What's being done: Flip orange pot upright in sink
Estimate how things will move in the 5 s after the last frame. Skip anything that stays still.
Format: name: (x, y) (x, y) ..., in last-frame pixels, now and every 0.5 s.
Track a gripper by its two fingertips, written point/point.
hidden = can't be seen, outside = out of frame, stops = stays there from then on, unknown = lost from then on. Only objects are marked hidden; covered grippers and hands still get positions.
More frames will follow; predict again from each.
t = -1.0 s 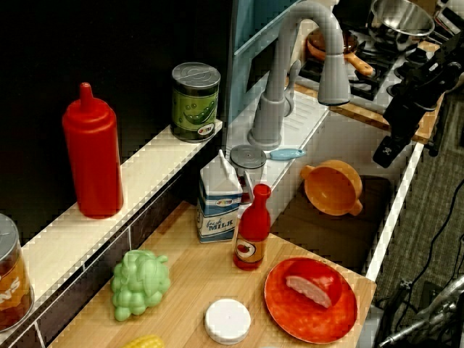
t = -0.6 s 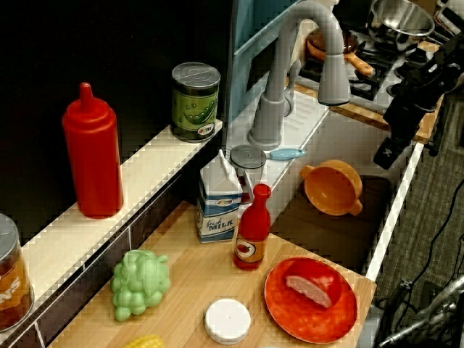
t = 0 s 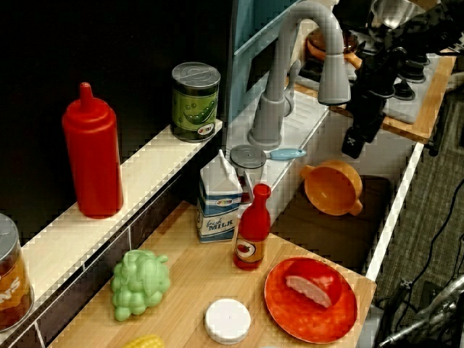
black gripper: (348, 155)/(355, 148) (352, 164)/(360, 155) (347, 175)/(360, 160) (343, 185)/(360, 165) (342, 190)/(360, 168) (345, 186)/(360, 166) (345, 187)/(360, 167) (343, 189)/(358, 169) (337, 187)/(348, 173) (331, 185)/(338, 176) (336, 181)/(341, 175)

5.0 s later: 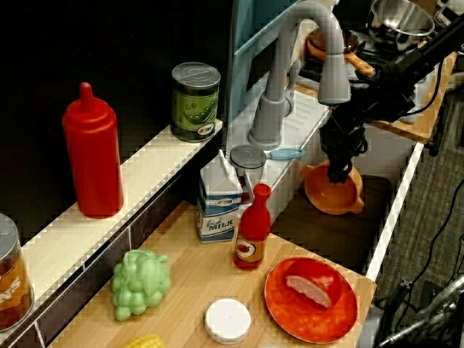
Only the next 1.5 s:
black gripper: (336, 181)/(341, 175) (344, 183)/(349, 177) (352, 186)/(357, 180) (358, 188)/(363, 182)

